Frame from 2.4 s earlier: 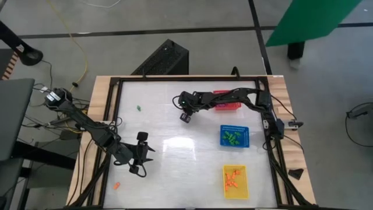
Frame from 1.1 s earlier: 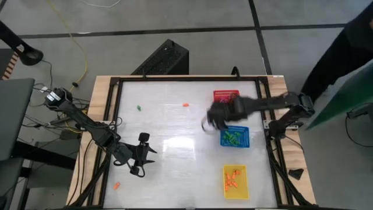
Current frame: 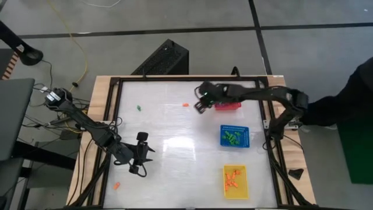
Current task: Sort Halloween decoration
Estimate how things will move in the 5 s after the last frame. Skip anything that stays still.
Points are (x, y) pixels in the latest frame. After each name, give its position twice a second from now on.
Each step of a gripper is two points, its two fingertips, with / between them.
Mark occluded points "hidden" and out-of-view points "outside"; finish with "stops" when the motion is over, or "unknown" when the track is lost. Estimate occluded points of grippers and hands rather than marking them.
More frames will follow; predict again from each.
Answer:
robot's left gripper: (155, 152)/(153, 160) (155, 153)/(153, 160) (154, 153)/(152, 160) (154, 153)/(152, 160) (154, 152)/(152, 160) (154, 153)/(152, 160) (155, 153)/(153, 160) (158, 157)/(155, 164) (142, 174)/(139, 181) (119, 189)/(120, 196) (116, 183)/(118, 189)
robot's right gripper: (202, 99)/(205, 96) (183, 105)/(188, 101) (184, 108)/(189, 102) (186, 108)/(186, 108) (201, 101)/(201, 101) (228, 115)/(228, 115) (241, 170)/(241, 170) (239, 179)/(241, 177) (221, 184)/(222, 178) (207, 180)/(205, 174) (209, 180)/(207, 174)

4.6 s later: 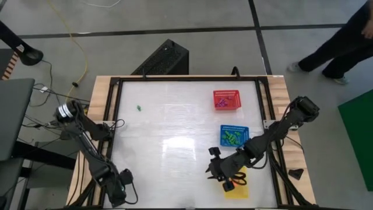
small orange decoration: hidden hidden hidden hidden (189, 176) (216, 175) (232, 174) (229, 177) stops
robot's left gripper: (116, 189)/(118, 196) (116, 182)/(118, 189) (116, 184)/(118, 190) (123, 188)/(123, 189) (178, 181)/(178, 182) (218, 174)/(218, 175) (232, 175)/(232, 177) (229, 174)/(227, 179) (179, 143)/(177, 147) (150, 121)/(151, 124) (139, 103)/(141, 104)
robot's right gripper: (208, 179)/(206, 173) (209, 180)/(207, 174) (212, 184)/(210, 178) (212, 184)/(210, 178) (208, 169)/(207, 162) (219, 139)/(222, 133) (220, 141)/(223, 135) (220, 139)/(223, 133) (220, 139)/(223, 133) (216, 131)/(220, 125) (208, 126)/(211, 121)

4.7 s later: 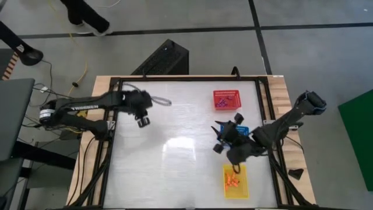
small green decoration: hidden hidden hidden hidden hidden hidden hidden hidden (216, 131) (221, 132) (226, 133)
robot's left gripper: (147, 110)/(148, 113) (134, 104)/(138, 106) (134, 105)/(141, 109) (138, 104)/(144, 108) (141, 106)/(147, 109) (143, 108)/(146, 109) (158, 111)/(158, 111) (194, 124)/(194, 125) (223, 132)/(224, 133) (226, 135)/(227, 138) (216, 126)/(217, 131)
robot's right gripper: (212, 126)/(216, 121) (208, 126)/(211, 121) (208, 128)/(211, 123) (208, 128)/(211, 123) (208, 128)/(211, 123) (208, 128)/(211, 123) (209, 128)/(212, 123) (211, 138)/(213, 133) (211, 146)/(212, 140) stops

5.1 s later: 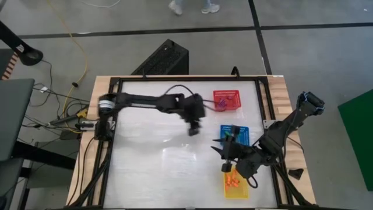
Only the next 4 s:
robot's left gripper: (206, 123)/(206, 128) (162, 114)/(163, 121) (150, 112)/(151, 118) (149, 113)/(151, 120) (150, 115)/(151, 121) (150, 120)/(151, 125) stops
robot's right gripper: (211, 146)/(213, 140) (210, 141)/(213, 135) (199, 123)/(199, 122) (216, 107)/(216, 107) (230, 106)/(230, 106) (231, 108)/(231, 107) (230, 112)/(230, 110) stops

